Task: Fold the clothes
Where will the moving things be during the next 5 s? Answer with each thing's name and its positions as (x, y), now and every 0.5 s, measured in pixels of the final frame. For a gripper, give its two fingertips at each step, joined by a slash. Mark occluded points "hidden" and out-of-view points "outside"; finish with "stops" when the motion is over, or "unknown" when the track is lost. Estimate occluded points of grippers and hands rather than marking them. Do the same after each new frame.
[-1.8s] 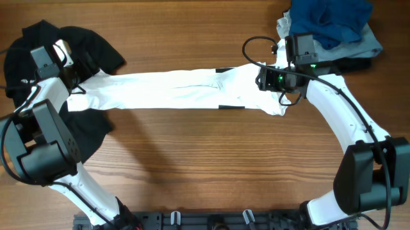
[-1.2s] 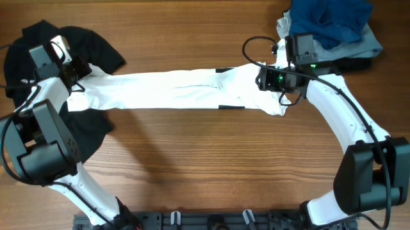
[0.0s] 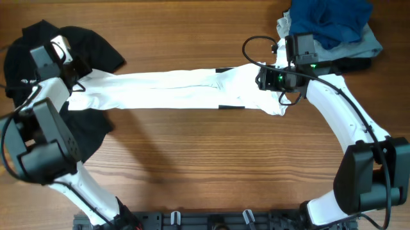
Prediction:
white T-shirt with black lettering: (177, 89) (176, 89) (176, 89) (176, 89) (176, 89) (176, 89) (171, 86) (184, 88) (197, 89) (204, 90) (203, 90)
robot's left gripper: (84, 62)/(86, 62) (90, 78)/(90, 78) (69, 83)/(90, 71) (72, 93)/(100, 83) (84, 91)/(101, 86) (97, 86)/(98, 86) (95, 62)/(96, 62) (156, 72)/(157, 72) (169, 82)/(196, 87) (167, 77)/(196, 80) (170, 94)/(175, 95)

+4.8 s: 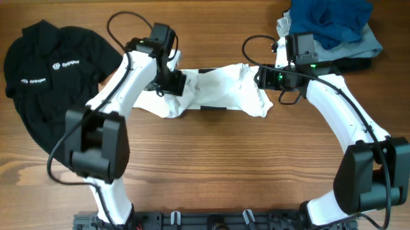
white T-shirt with black lettering: (202, 90) (203, 90) (202, 89) (200, 89) (194, 88) (192, 89) (192, 89) (194, 88) (209, 86) (222, 83) (202, 86)
robot's left gripper: (159, 88)/(181, 91) (184, 94)/(185, 94) (187, 74)/(187, 74) (201, 79)/(201, 79) (189, 84)/(216, 89) (176, 52)/(206, 57) (139, 69)/(171, 66) (137, 70)/(168, 66) (134, 70)/(166, 66) (129, 69)/(162, 66) (130, 70)/(162, 67)
robot's right gripper: (256, 77)/(274, 78) (255, 77)/(274, 79) (256, 78)/(274, 79) (256, 78)/(274, 79) (254, 78)/(276, 80) (246, 83)/(268, 85) (234, 82)/(255, 85) (240, 91)/(241, 91) (287, 72)/(287, 72) (226, 72)/(226, 71) (188, 86)/(193, 85)

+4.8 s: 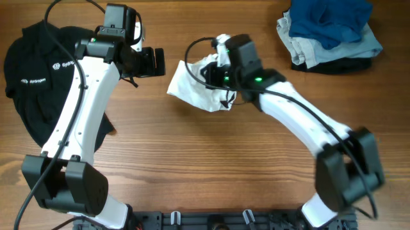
robot's left gripper: (129, 69)/(162, 66) (130, 69)/(163, 66) (109, 58)/(142, 51) (103, 66)/(132, 55) (107, 68)/(135, 57) (113, 68)/(141, 57) (181, 57)/(205, 65) (198, 68)/(204, 70) (181, 46)/(183, 46) (163, 55)/(187, 58) (179, 79)/(194, 82)
robot's right gripper: (200, 72)/(200, 72) (165, 78)/(178, 75) (195, 71)/(212, 64) (202, 73)/(209, 67) (200, 75)/(209, 67) (204, 56)/(206, 54) (253, 57)/(272, 60) (253, 59)/(272, 62) stops

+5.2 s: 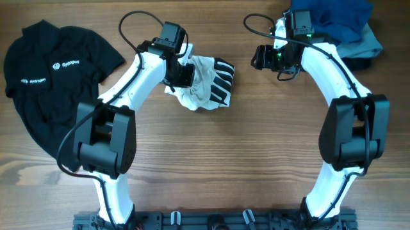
white T-shirt with black lettering: (201, 82) (191, 81) (181, 80) (181, 80) (181, 80) (175, 77) (162, 70) (156, 68) (157, 68) (163, 67) (188, 64)
robot's left gripper: (185, 81)/(190, 81) (165, 77)/(165, 77) (144, 76)/(172, 73) (171, 76)/(192, 80) (175, 78)/(189, 81) (176, 78)/(176, 78) (146, 59)/(149, 59) (116, 53)/(146, 47) (38, 52)/(64, 27) (39, 56)/(65, 31) (59, 54)/(86, 32)
robot's right gripper: (253, 61)/(273, 64) (253, 61)/(273, 64) (253, 61)/(273, 64) (253, 63)/(273, 65) (253, 63)/(273, 66) (253, 63)/(273, 66) (253, 63)/(273, 66) (218, 53)/(237, 50) (159, 63)/(180, 41) (169, 79)/(188, 59) (217, 71)/(243, 66)

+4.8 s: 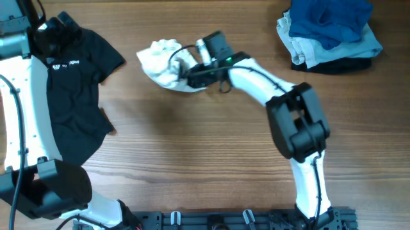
white T-shirt with black lettering: (172, 66) (206, 67) (216, 71) (216, 71) (219, 70) (234, 66) (262, 56) (359, 10) (350, 12) (340, 12) (336, 12)
robot's left gripper: (50, 53)/(77, 30) (70, 55)/(97, 35) (72, 55)/(99, 35) (56, 63)/(82, 41) stops
robot's right gripper: (196, 76)/(220, 66) (228, 74)/(254, 72) (231, 43)/(262, 34) (188, 82)/(211, 65) (192, 84)/(211, 68) (222, 67)/(223, 67) (247, 31)/(249, 31) outside (338, 2)/(339, 1) outside (306, 4)/outside

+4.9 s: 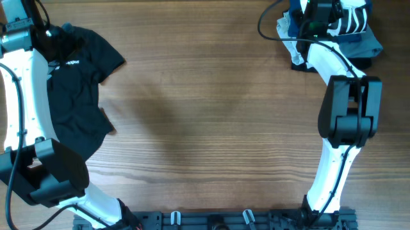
robot's left gripper: (54, 64)/(80, 42) (54, 64)/(80, 42) (54, 65)/(80, 42) (65, 67)/(90, 46) stops
robot's right gripper: (309, 5)/outside outside outside (322, 3)/(350, 7) outside outside (301, 27)/(330, 23) (303, 29)/(333, 27) (305, 60)/(345, 47) (277, 113)/(313, 100) (279, 124)/(312, 117)

